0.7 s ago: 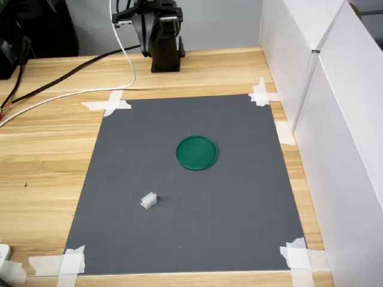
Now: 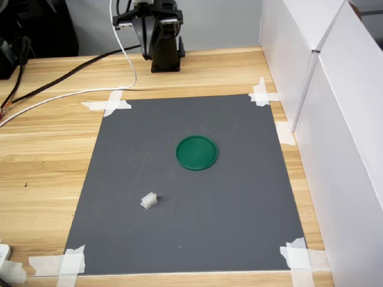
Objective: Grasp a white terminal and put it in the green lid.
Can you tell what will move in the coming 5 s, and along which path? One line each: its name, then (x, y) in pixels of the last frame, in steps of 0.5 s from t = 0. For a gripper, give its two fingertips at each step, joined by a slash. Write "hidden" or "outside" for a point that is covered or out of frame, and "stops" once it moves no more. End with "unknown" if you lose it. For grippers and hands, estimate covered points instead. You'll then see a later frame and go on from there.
gripper: (147, 62)/(147, 62) (146, 71)/(146, 71) (142, 94)/(142, 94) (146, 117)/(146, 117) (139, 140)/(133, 142) (146, 149)/(112, 162) (148, 153)/(113, 170) (154, 174)/(124, 195) (161, 180)/(134, 202) (160, 188)/(134, 209) (159, 192)/(137, 210)

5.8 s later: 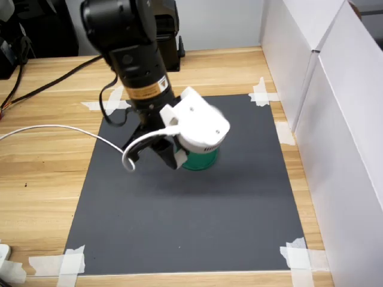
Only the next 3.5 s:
white terminal connector: (180, 158) (196, 120) (193, 136) (193, 148) stops
gripper: (181, 154)/(168, 167) (195, 114)/(186, 126) (194, 130)/(186, 142) (196, 138)/(187, 152) (206, 124)/(190, 142) (188, 37)/(187, 37) (135, 31)/(135, 31) (147, 65)/(147, 65)

